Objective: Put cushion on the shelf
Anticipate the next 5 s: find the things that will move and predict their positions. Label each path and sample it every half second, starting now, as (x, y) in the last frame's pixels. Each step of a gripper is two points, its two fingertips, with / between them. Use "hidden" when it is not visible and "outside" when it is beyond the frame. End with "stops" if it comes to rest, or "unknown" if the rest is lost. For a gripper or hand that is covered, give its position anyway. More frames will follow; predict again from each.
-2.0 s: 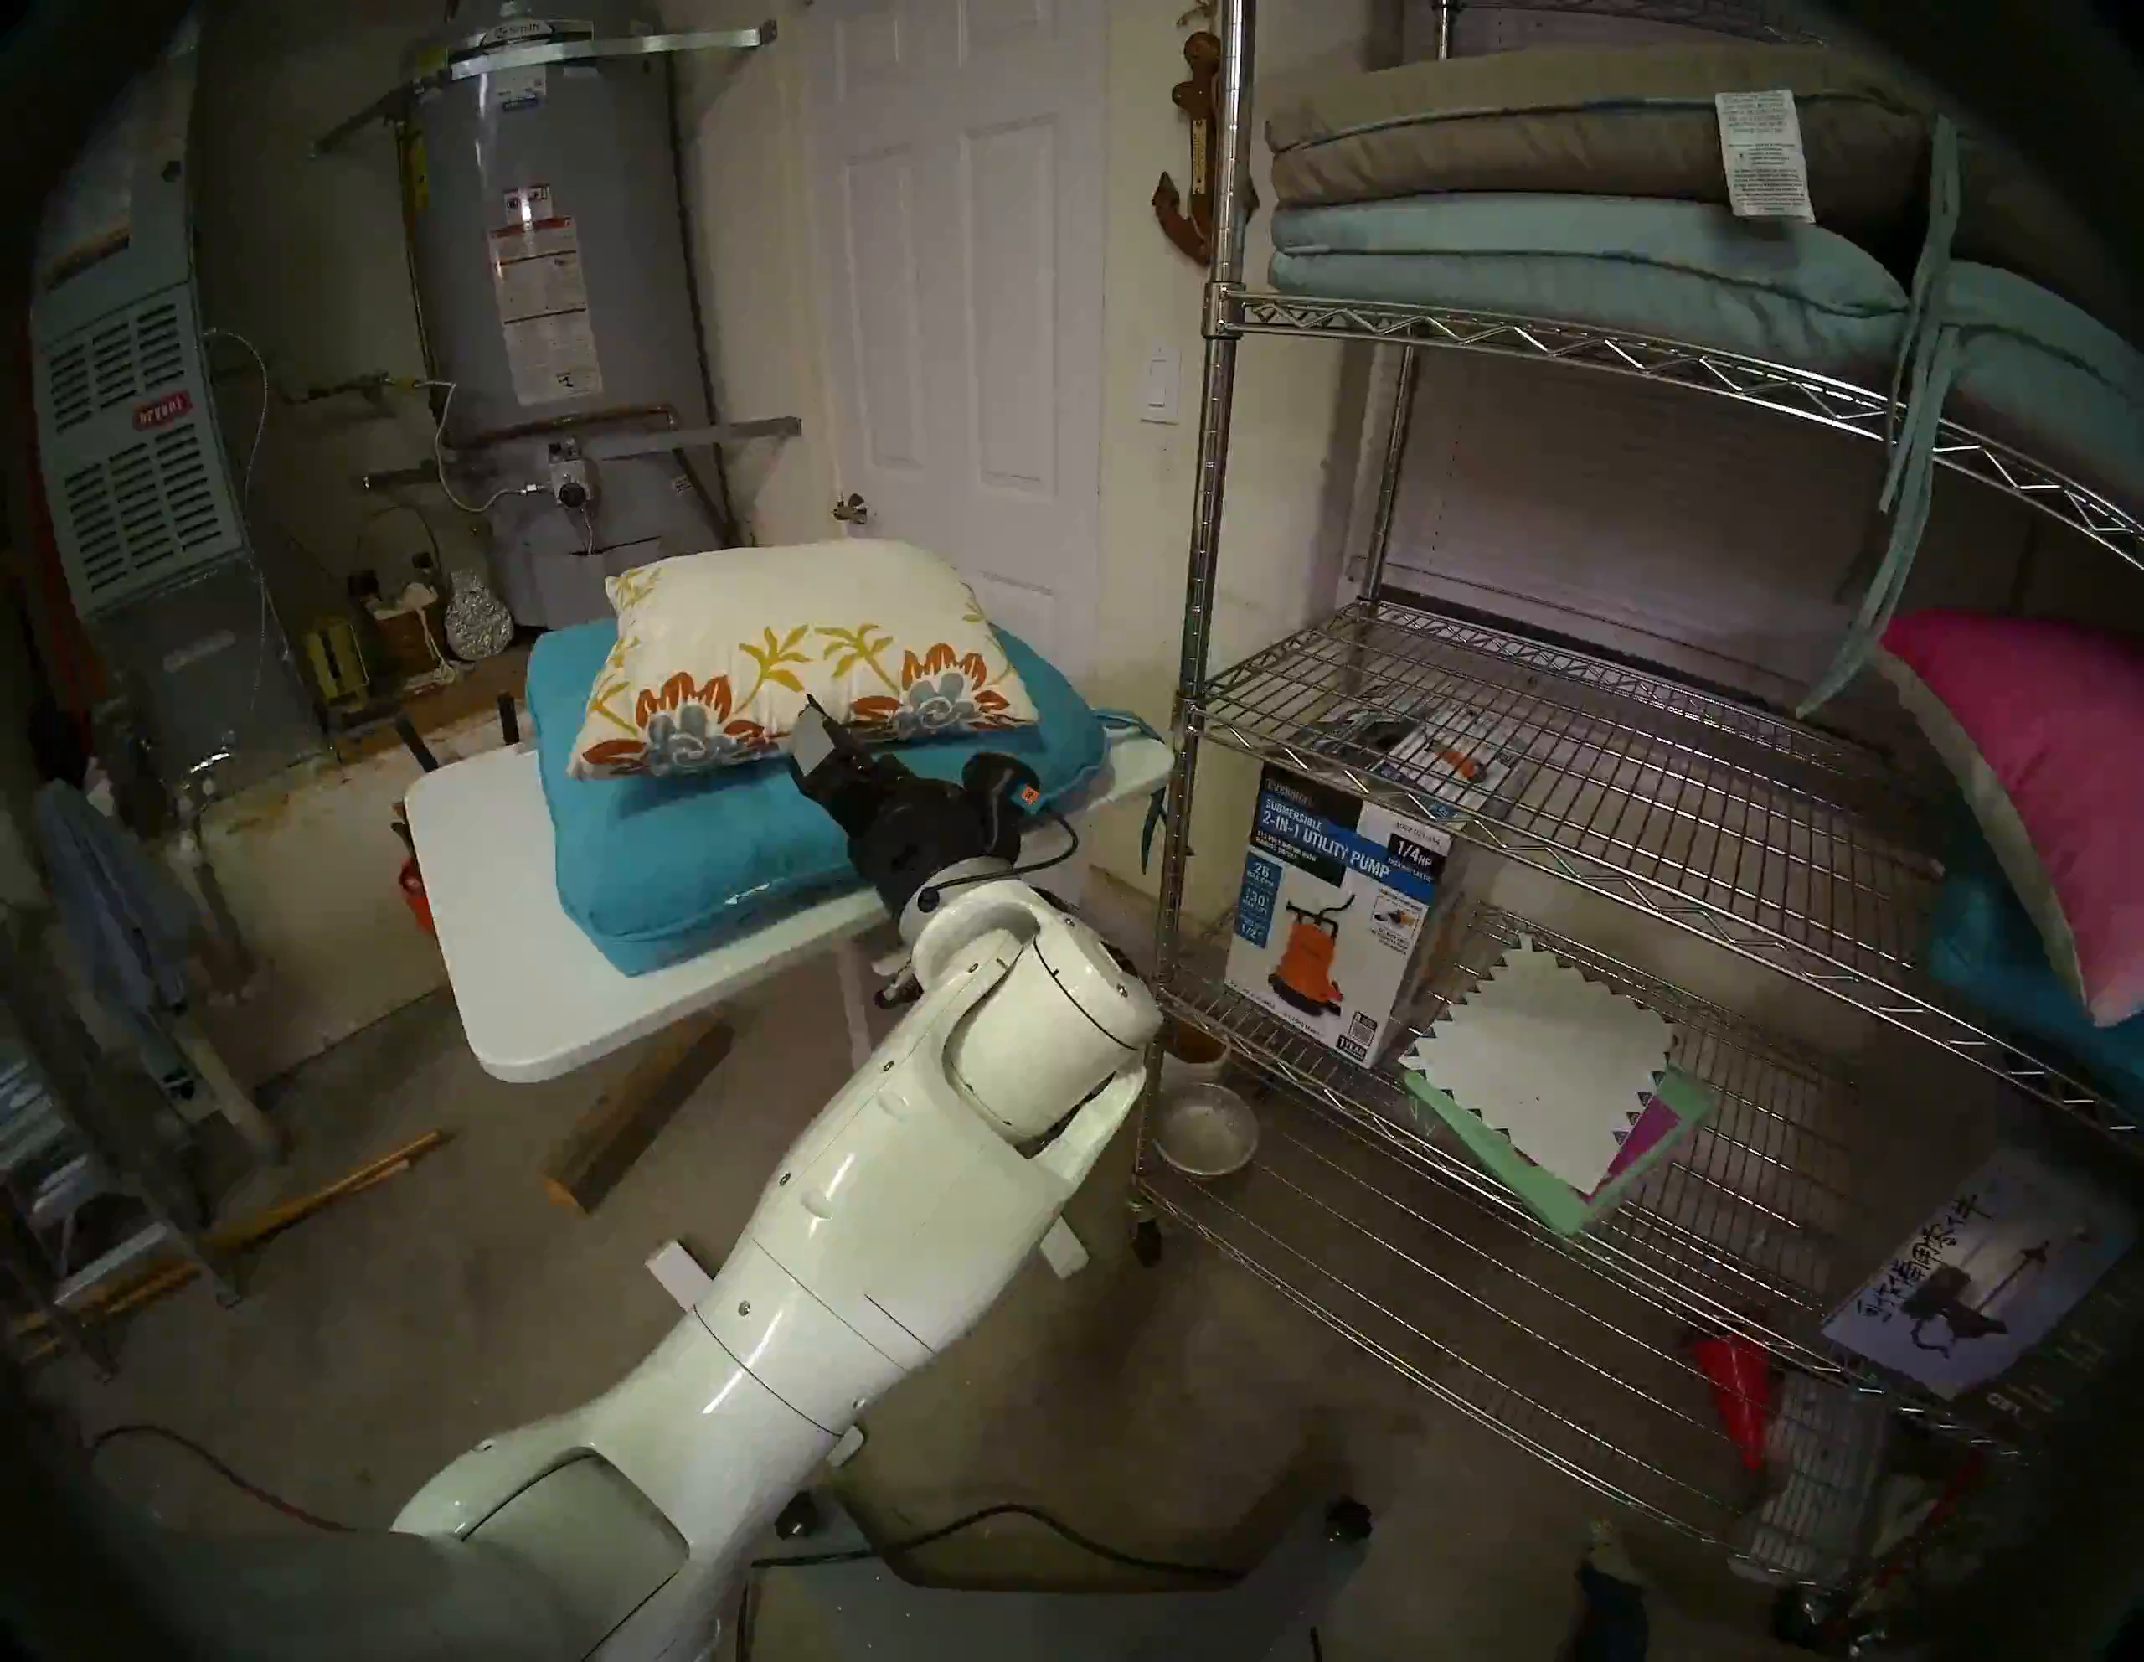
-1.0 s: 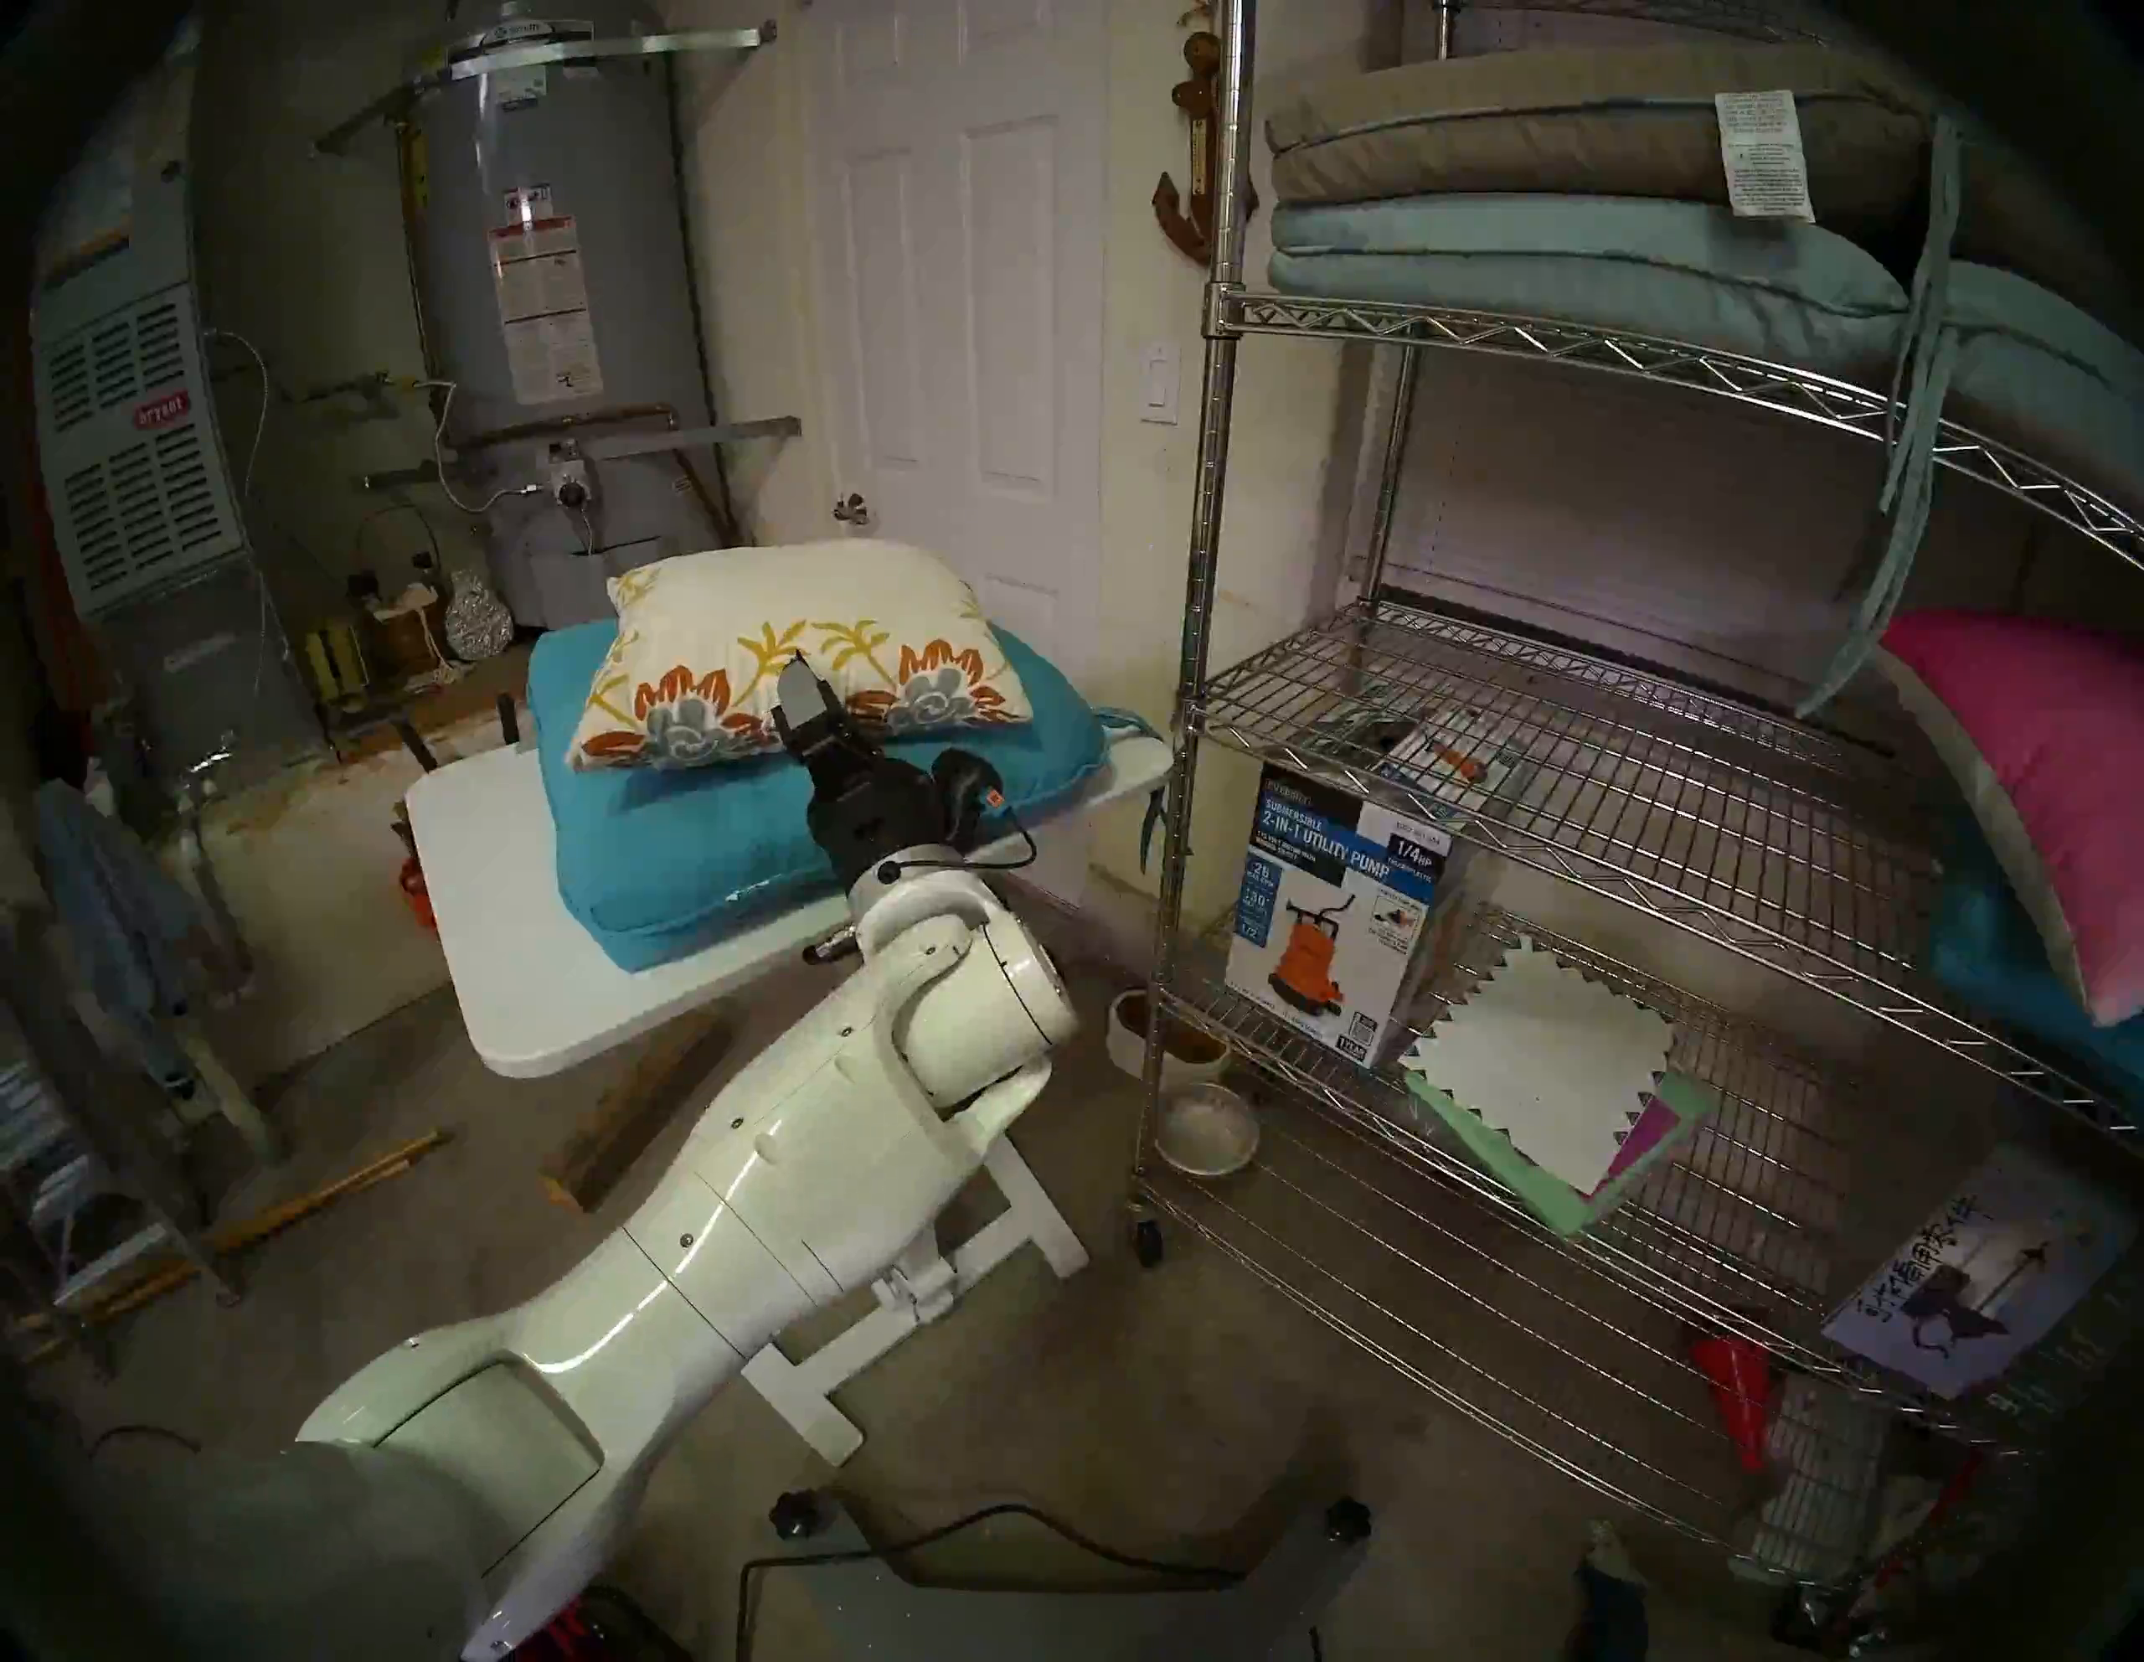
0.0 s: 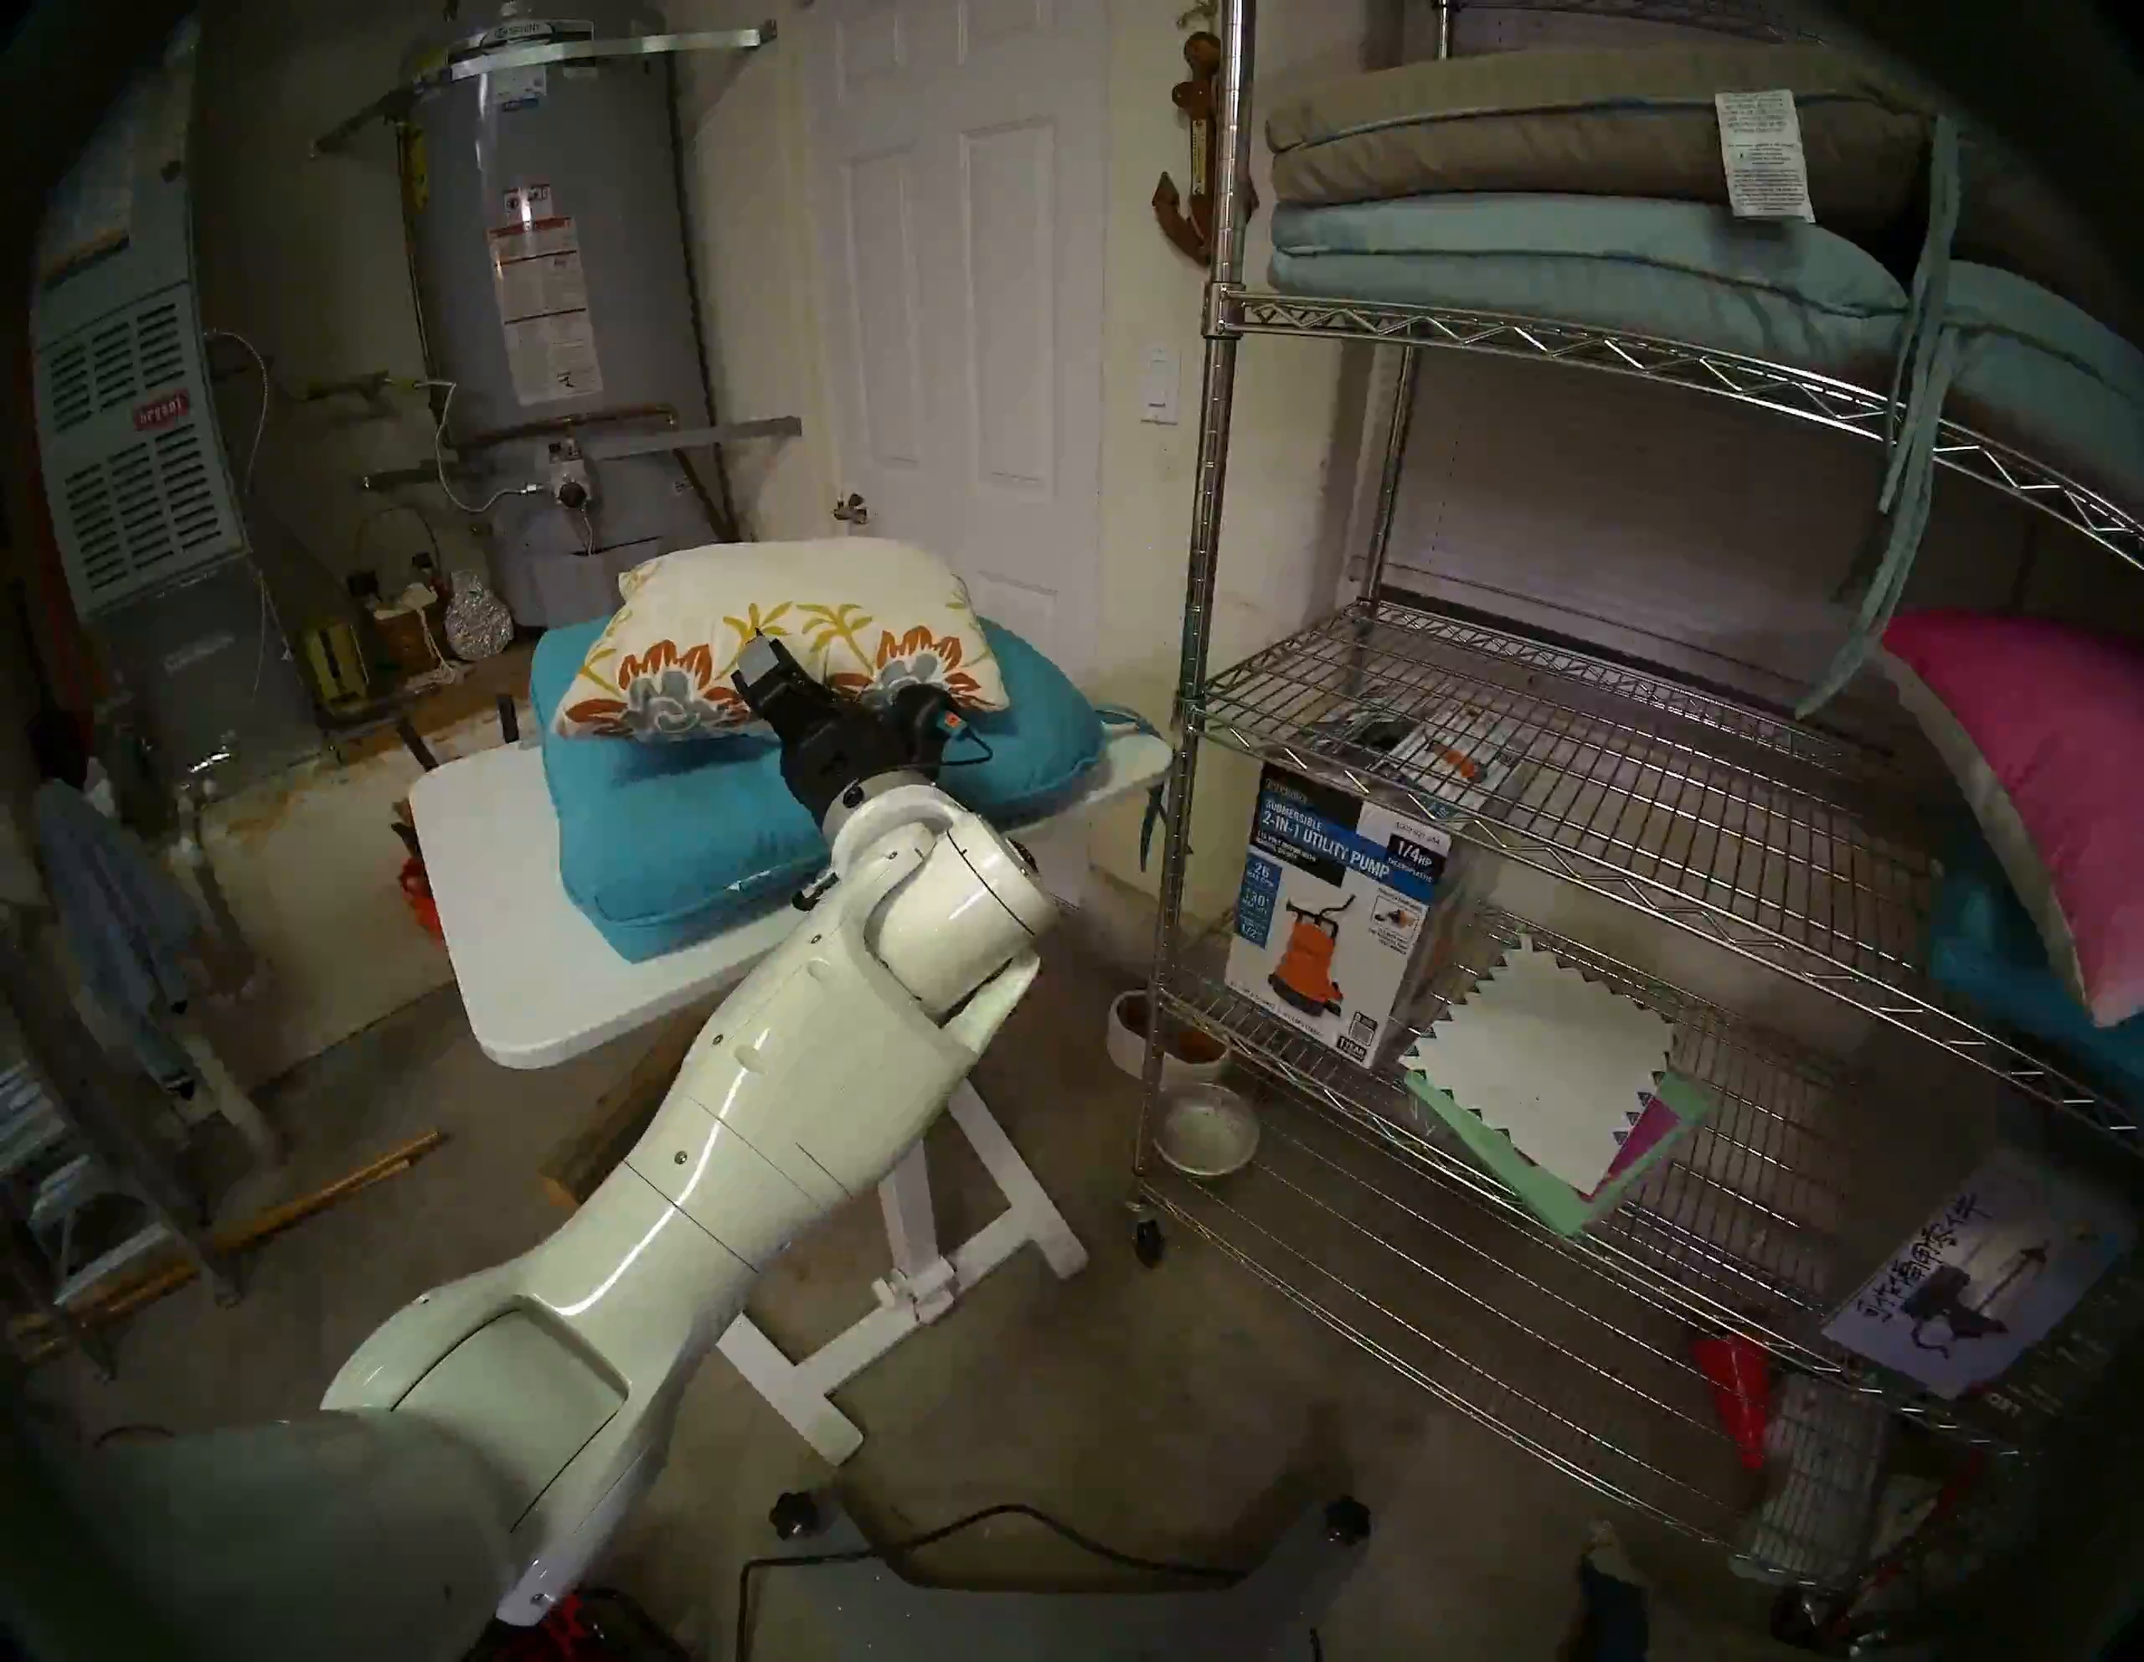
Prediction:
white floral cushion: (781, 640) (795, 643) (846, 639) (893, 628) (943, 622) (995, 630) (1045, 647) (1069, 657) (1102, 661) (1145, 663) (1176, 666)
black robot gripper: (757, 640)/(784, 694) (804, 678)/(813, 691) (908, 653)/(913, 667) (982, 609)/(986, 626) (1050, 579)/(1052, 595) (1128, 575)/(1128, 591) (1206, 600)/(1206, 617) (1243, 620)/(1243, 637) (1289, 617)/(1289, 634) (1333, 606)/(1333, 623) (1366, 607)/(1366, 624)

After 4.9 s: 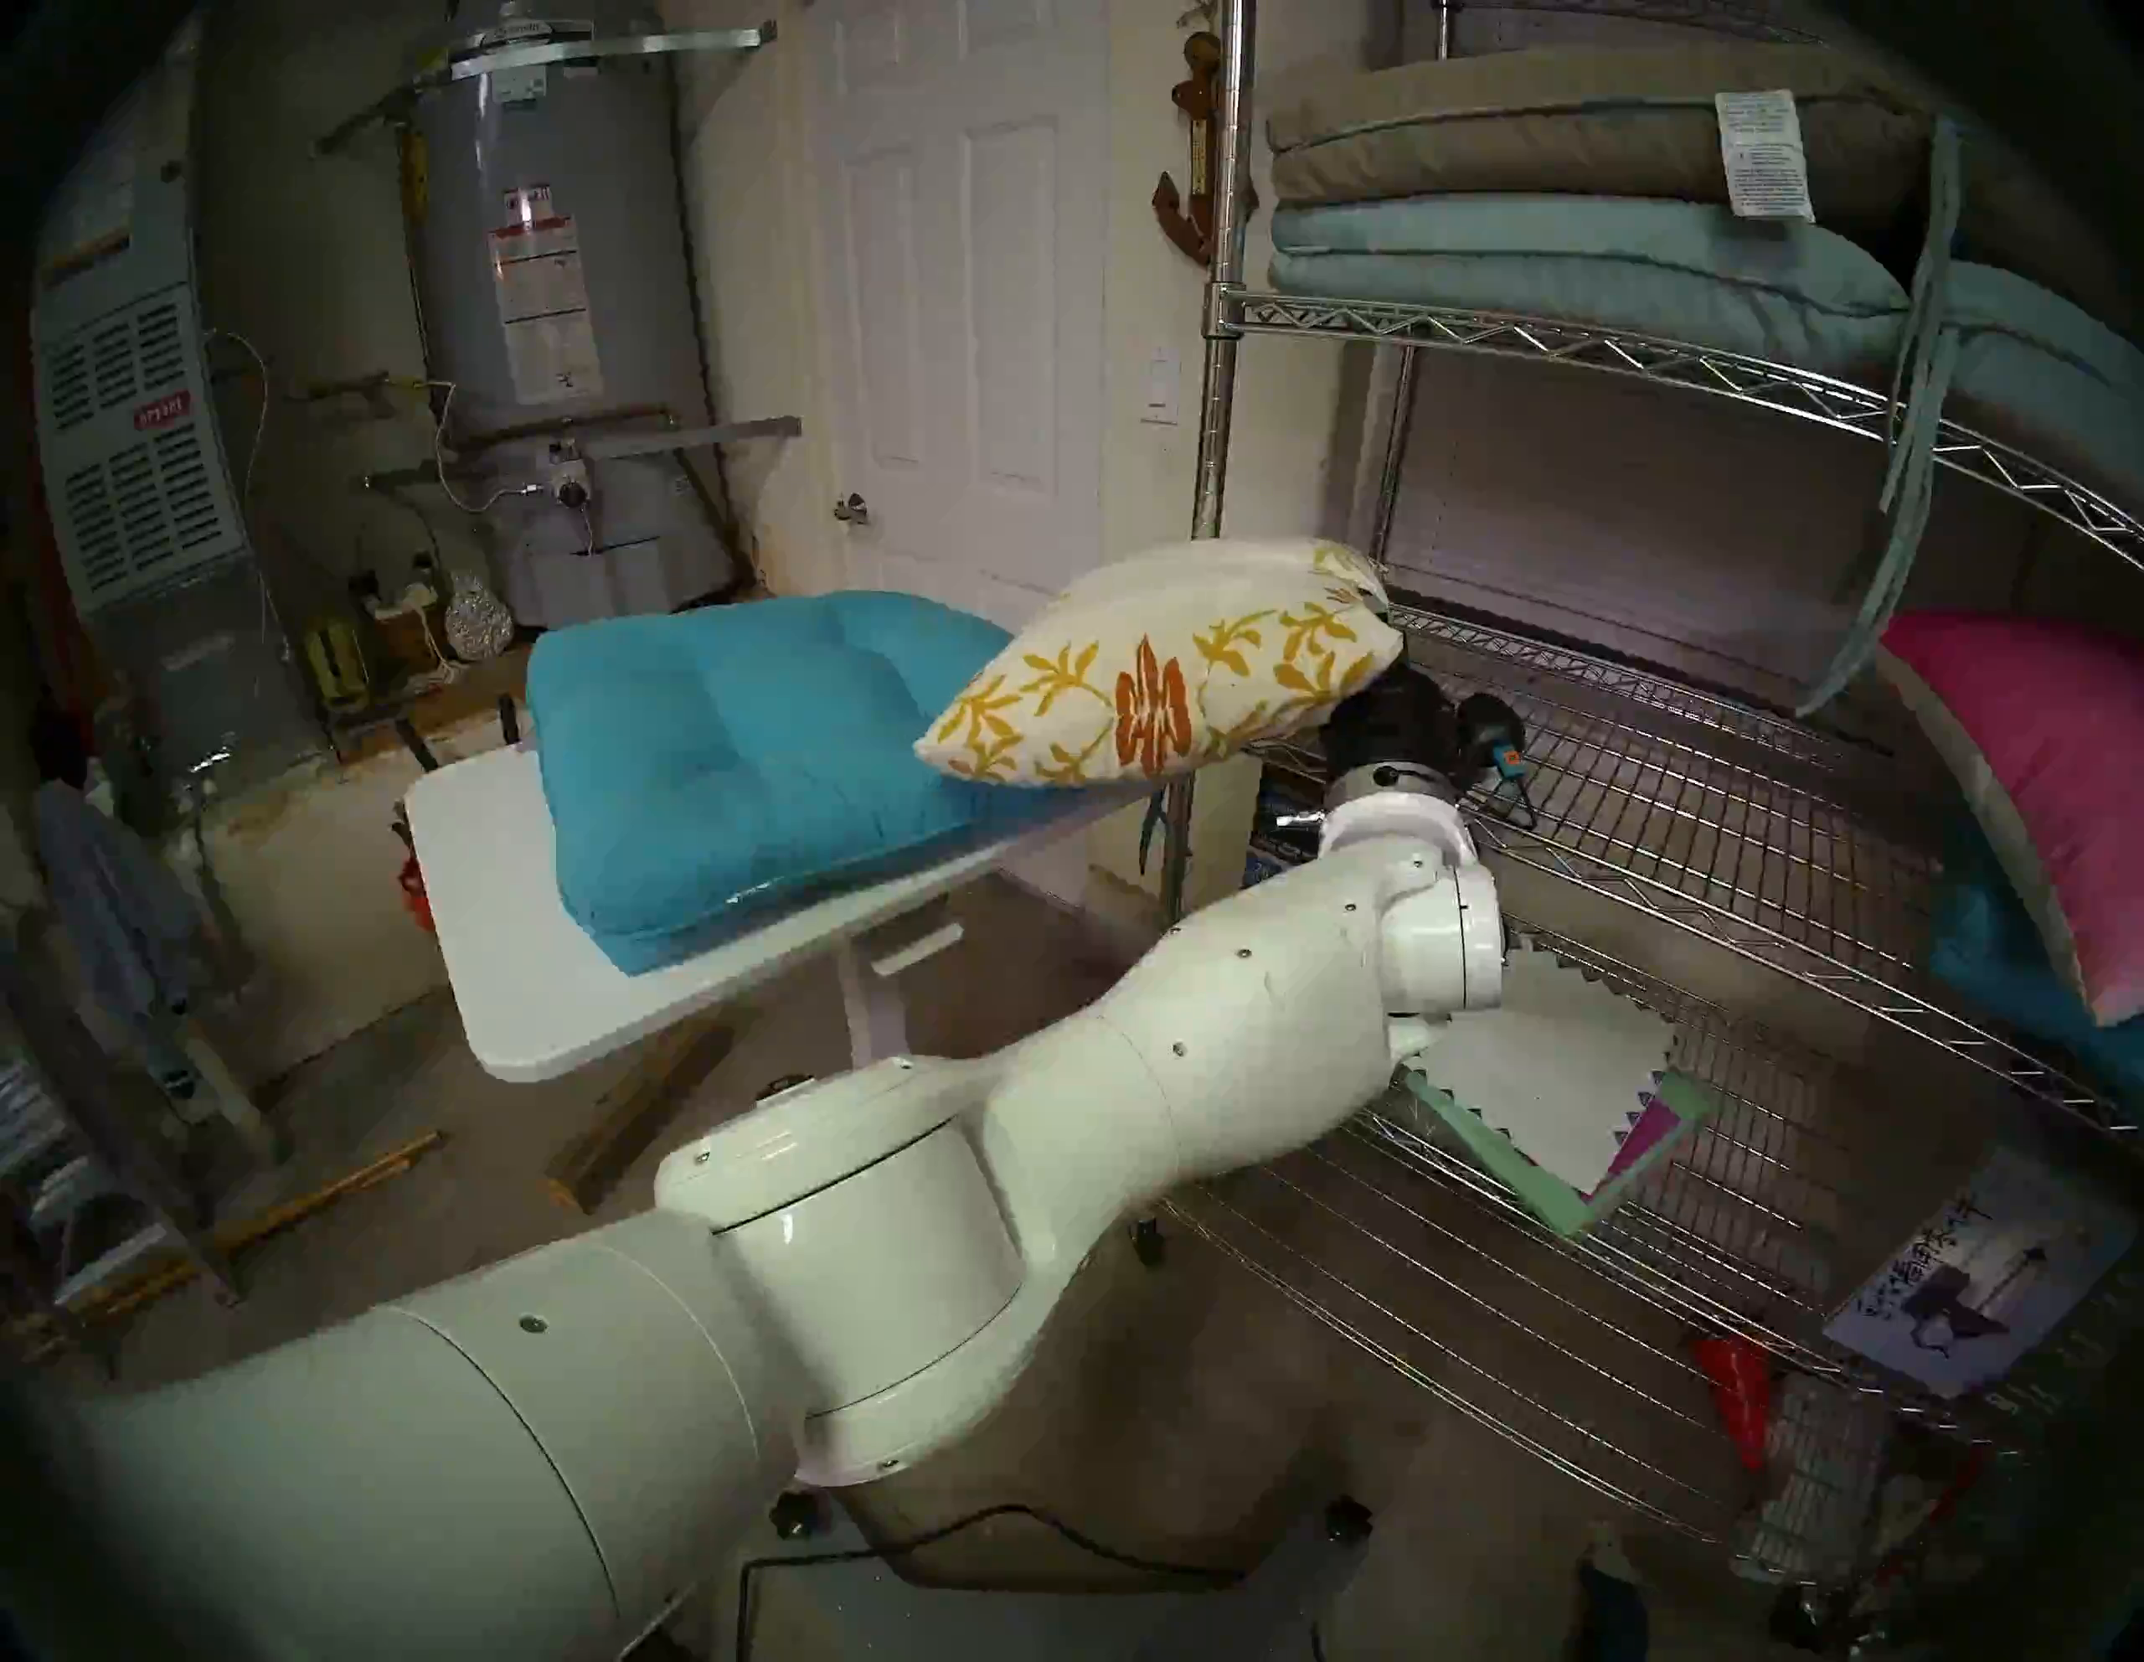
white floral cushion: (1169, 663) (1205, 675) (1241, 687) (1275, 697) (1302, 696) (1327, 694) (1335, 688) (1342, 688) (1358, 697) (1377, 705) (1391, 691)
black robot gripper: (1360, 606)/(1360, 623) (1389, 611)/(1389, 628) (1418, 616)/(1418, 633) (1447, 619)/(1447, 635) (1480, 612)/(1480, 629) (1511, 606)/(1511, 623) (1519, 594)/(1519, 611) (1528, 595)/(1528, 612) (1547, 608)/(1547, 625) (1570, 621)/(1570, 638) (1560, 617)/(1562, 633)

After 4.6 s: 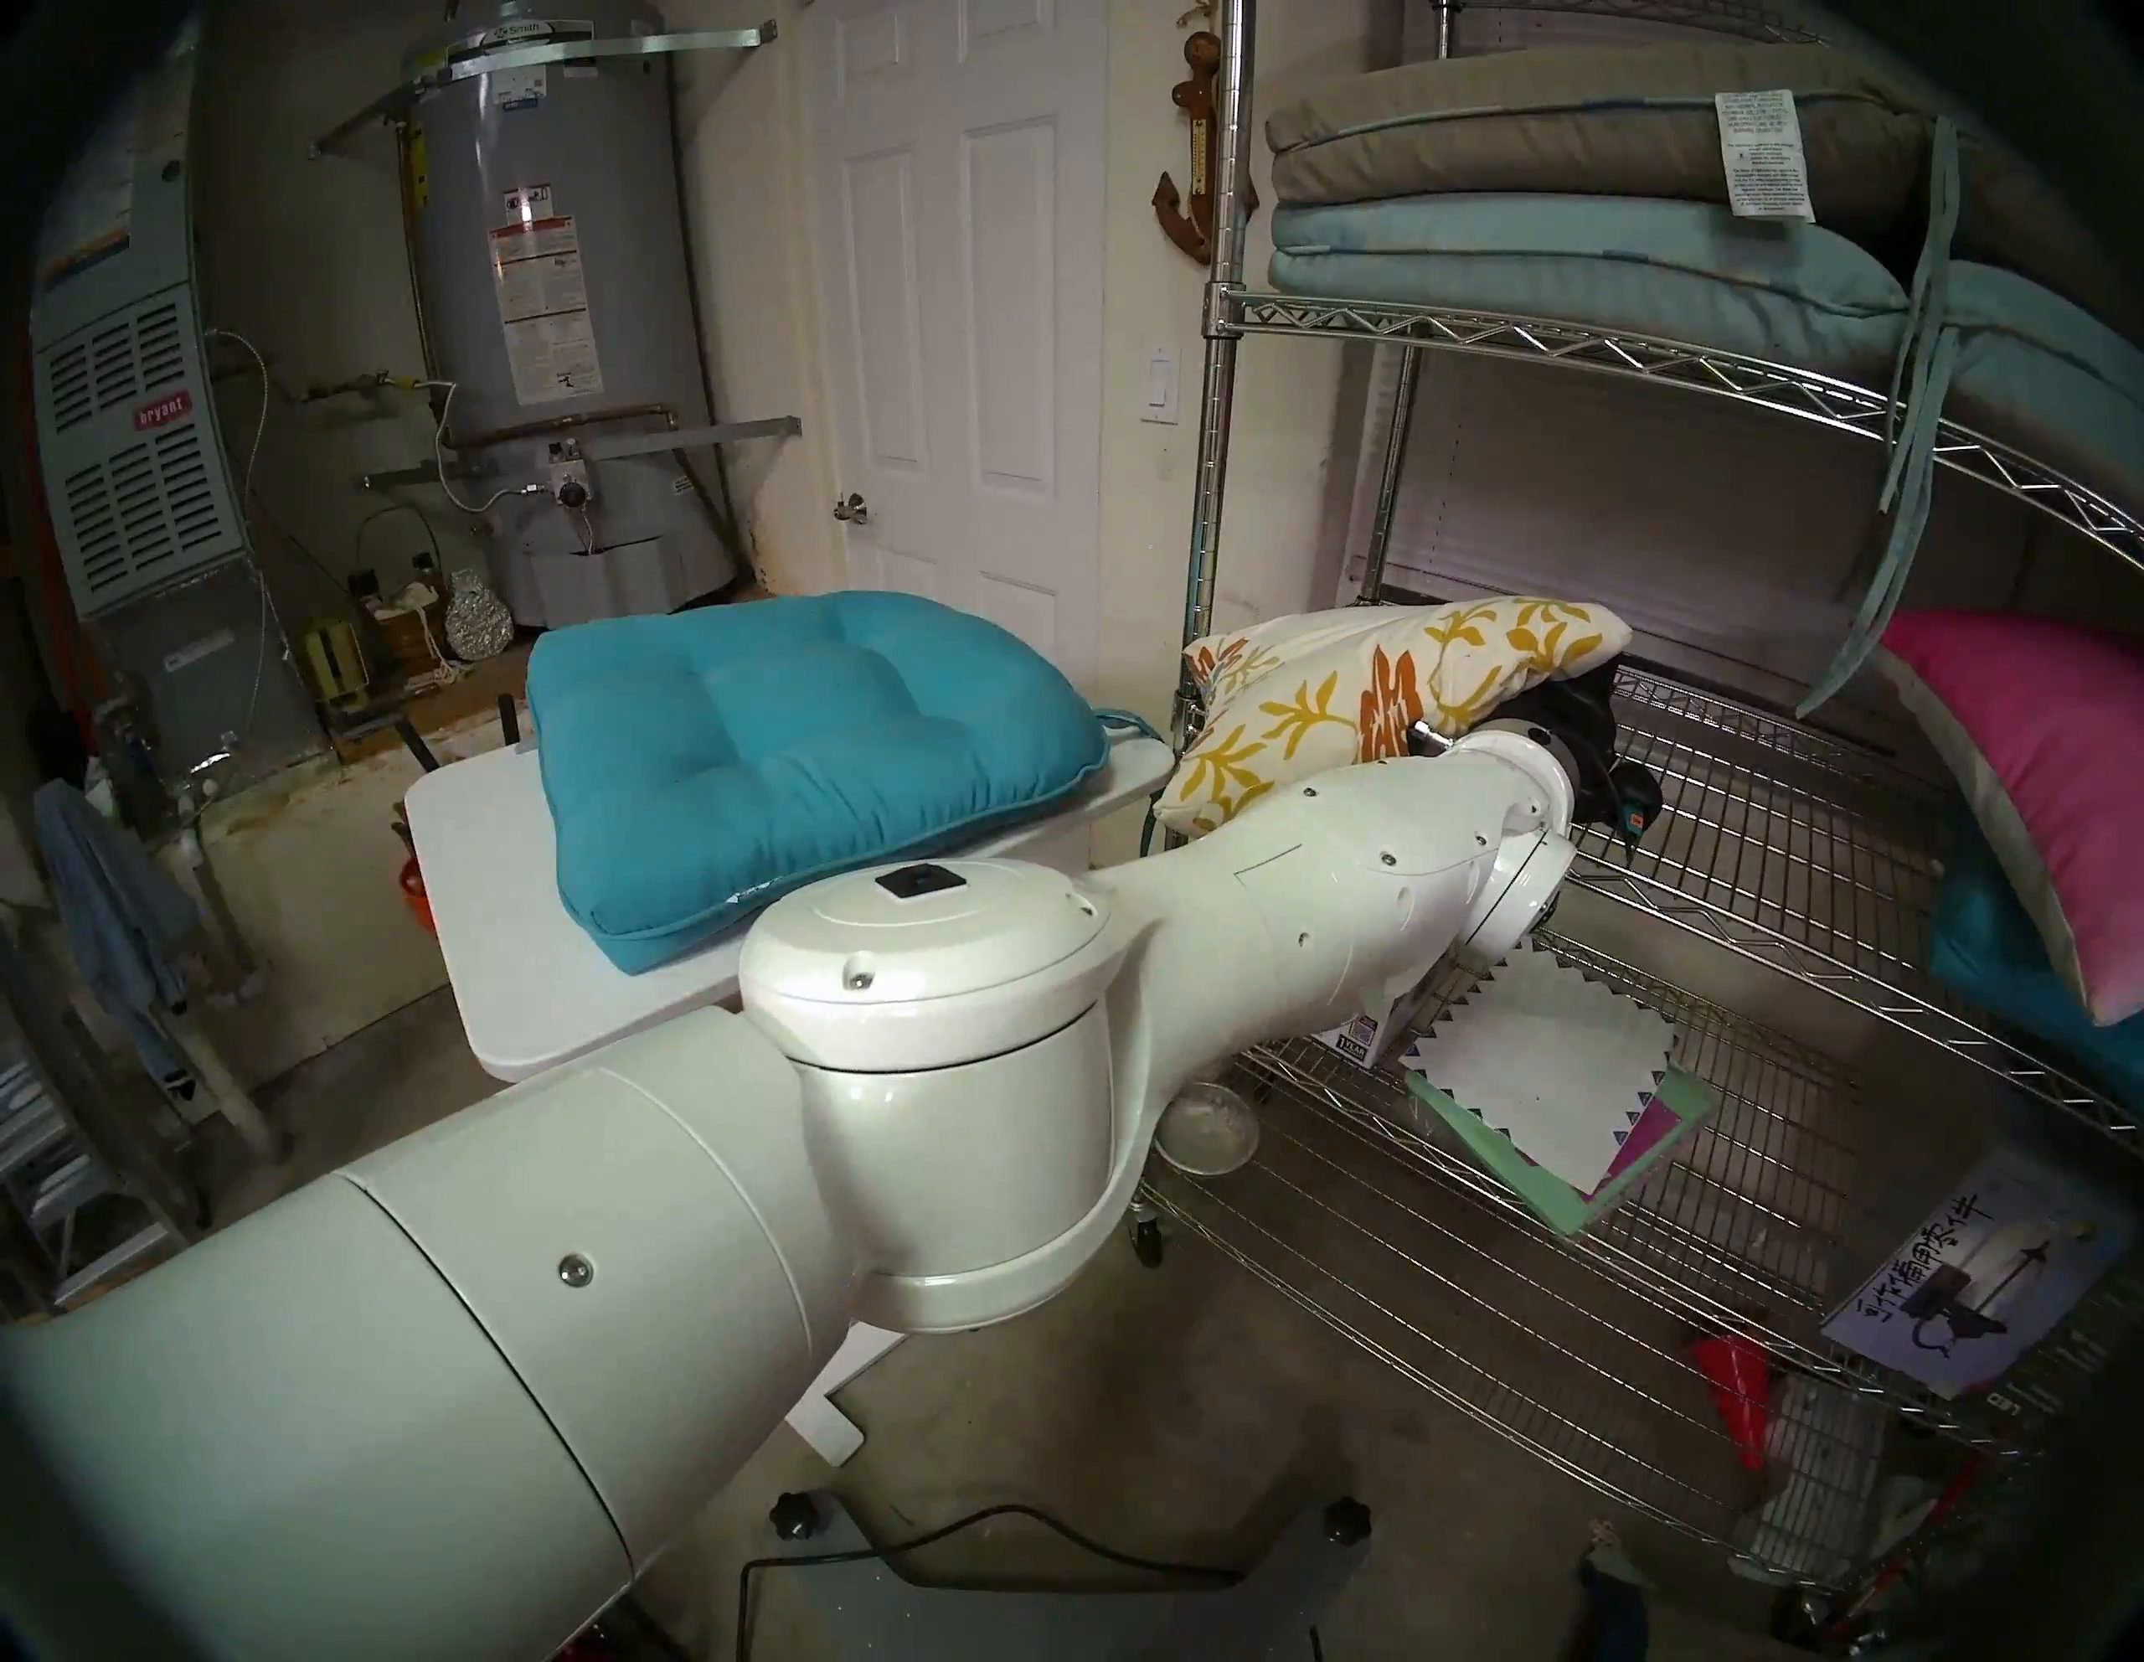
white floral cushion: (1380, 707) (1394, 687) (1408, 668) (1414, 667) (1413, 679) (1410, 690) stops
black robot gripper: (1575, 623)/(1575, 640) (1556, 615)/(1559, 632) (1538, 606)/(1544, 623) (1561, 599)/(1552, 639) (1599, 594)/(1576, 667) (1585, 596)/(1601, 684) (1610, 598)/(1633, 702) (1618, 600)/(1665, 704) (1524, 637)/(1591, 724) (1424, 680)/(1497, 761) (1330, 677)/(1404, 751)

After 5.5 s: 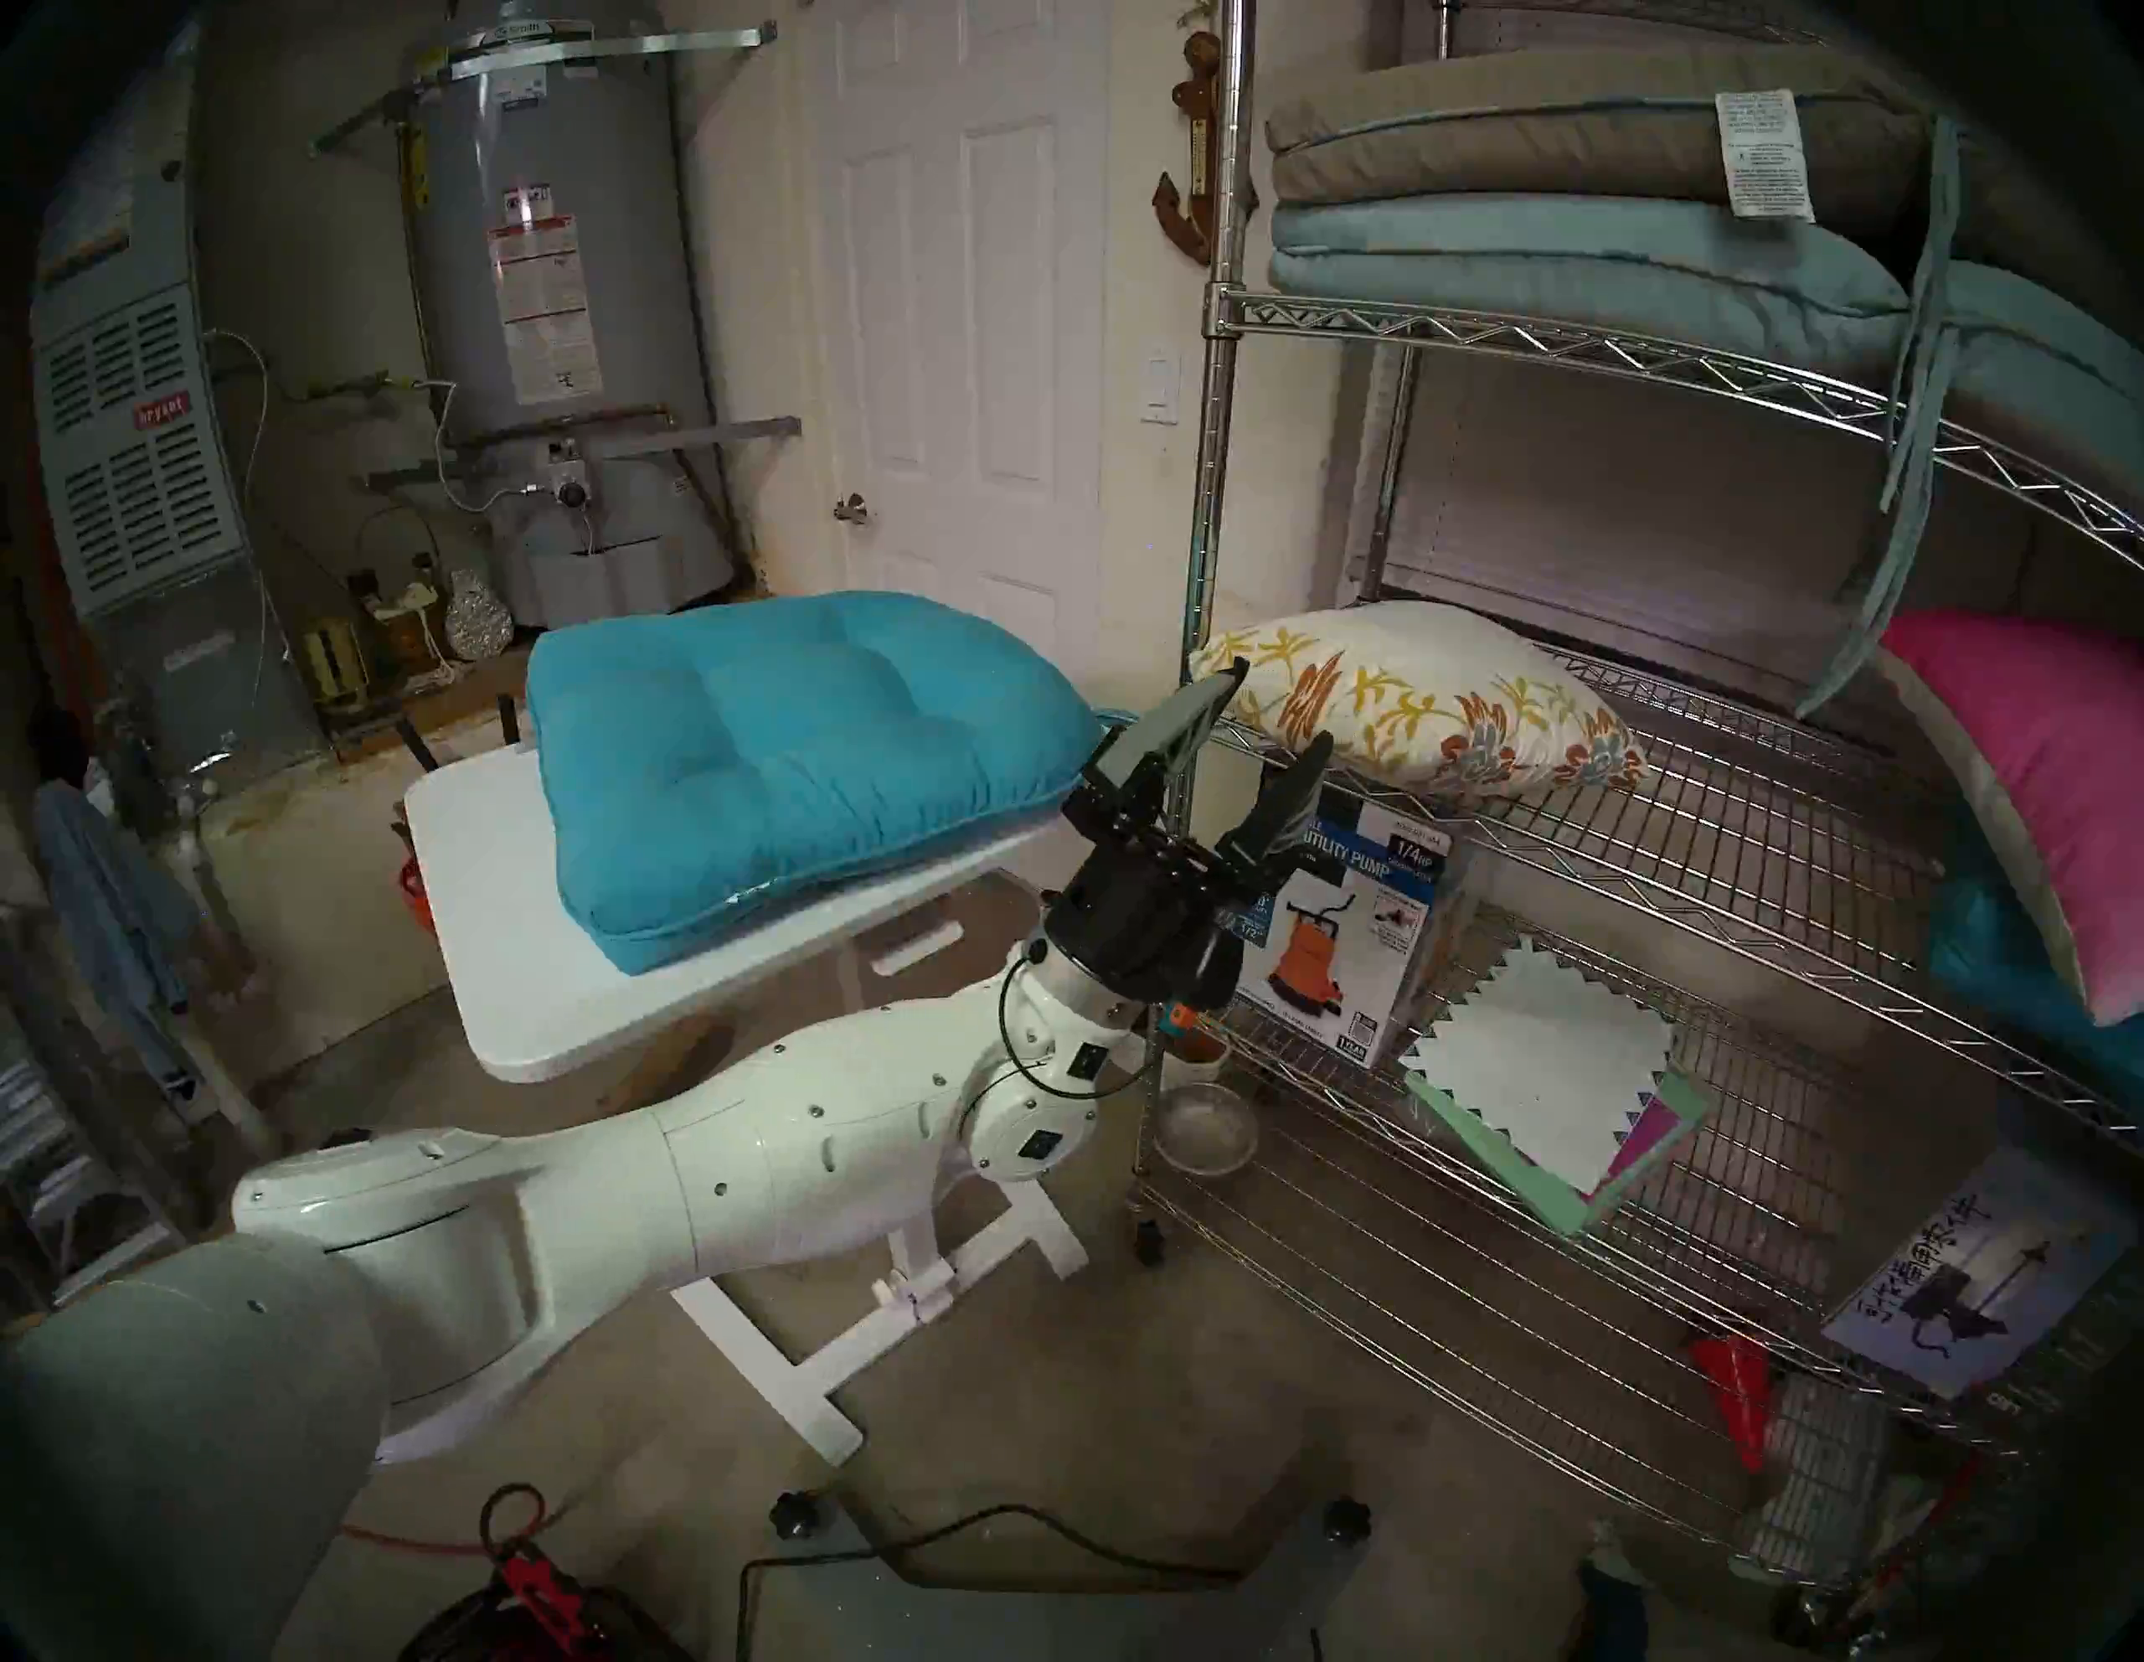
black robot gripper: (1246, 663)/(1330, 734) (1186, 620)/(1276, 697) (1156, 586)/(1239, 687) (1185, 680)/(1189, 690) (1175, 703)/(1179, 713) (1218, 719)/(1221, 729) (1274, 732)/(1277, 742) (1309, 732)/(1312, 743) (1361, 730)/(1364, 741) (1400, 725)/(1403, 735) (1413, 714)/(1416, 724)

